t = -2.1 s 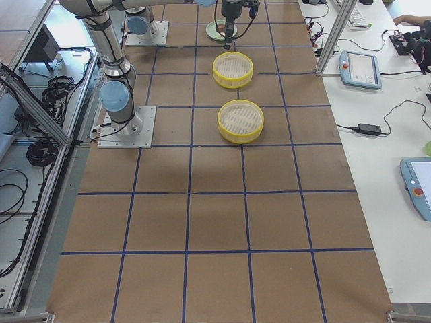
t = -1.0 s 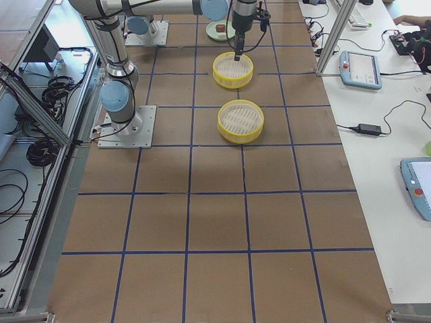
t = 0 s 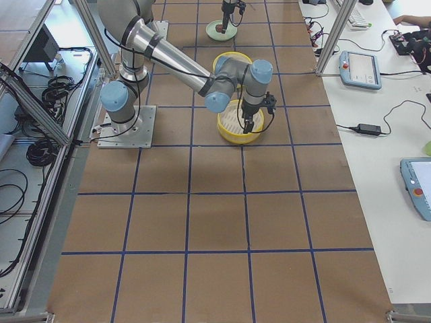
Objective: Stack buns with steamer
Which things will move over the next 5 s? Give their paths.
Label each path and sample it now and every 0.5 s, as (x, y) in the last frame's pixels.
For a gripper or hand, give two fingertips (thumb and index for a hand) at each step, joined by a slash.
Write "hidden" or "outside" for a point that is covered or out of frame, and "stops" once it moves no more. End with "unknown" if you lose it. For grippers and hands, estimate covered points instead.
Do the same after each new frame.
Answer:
yellow steamer basket: (240, 121) (240, 121) (240, 121) (240, 115) (239, 110) (238, 107) (238, 106) (239, 97) (242, 74) (239, 62) (235, 59)
white bun: (220, 34) (220, 34) (220, 34) (227, 29) (234, 31) (238, 40) hidden hidden hidden hidden hidden
right gripper: (246, 133)/(246, 128) (245, 137)/(245, 133) (244, 141)/(244, 138) (244, 134)/(244, 131) (244, 128)/(244, 125) (243, 125)/(243, 123) (243, 123)/(243, 121) (242, 114)/(242, 112) (242, 88)/(242, 85) (239, 75)/(239, 72) (234, 70)/(234, 68)
left gripper: (223, 34)/(224, 30) (221, 36)/(222, 32) (219, 37)/(220, 33) (225, 31)/(226, 28) (231, 32)/(232, 29) (235, 43)/(236, 40) (235, 49)/(236, 46) (235, 52)/(236, 48) (233, 43)/(233, 40) (229, 36)/(229, 32) (225, 30)/(225, 26)
operator's hand: (400, 24)/(394, 22) (400, 24)/(394, 22) (400, 24)/(394, 22) (400, 24)/(394, 22) (402, 28)/(397, 27) (406, 35)/(401, 34) (401, 26)/(395, 23) (398, 20)/(391, 17) (399, 23)/(393, 21) stops

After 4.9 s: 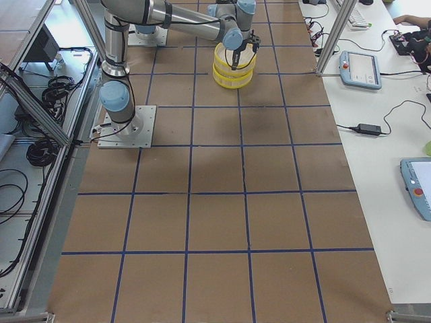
brown bun: hidden hidden hidden hidden hidden hidden (236, 47) (236, 51) (236, 58) (236, 65) (236, 65)
right gripper: (234, 70)/(234, 67) (233, 72)/(233, 69) (232, 73)/(233, 71) (232, 73)/(232, 71) (234, 71)/(235, 68) (236, 69)/(237, 65) (232, 58)/(232, 54) (227, 50)/(228, 47) (226, 49)/(226, 46) stops
left gripper: (225, 30)/(225, 26) (223, 30)/(223, 26) (222, 30)/(222, 26) (222, 29)/(222, 26) (225, 30)/(225, 26) (229, 30)/(229, 27) (233, 41)/(234, 38) (236, 47)/(236, 43) (237, 44)/(237, 40) (238, 41)/(238, 37) (234, 35)/(234, 31)

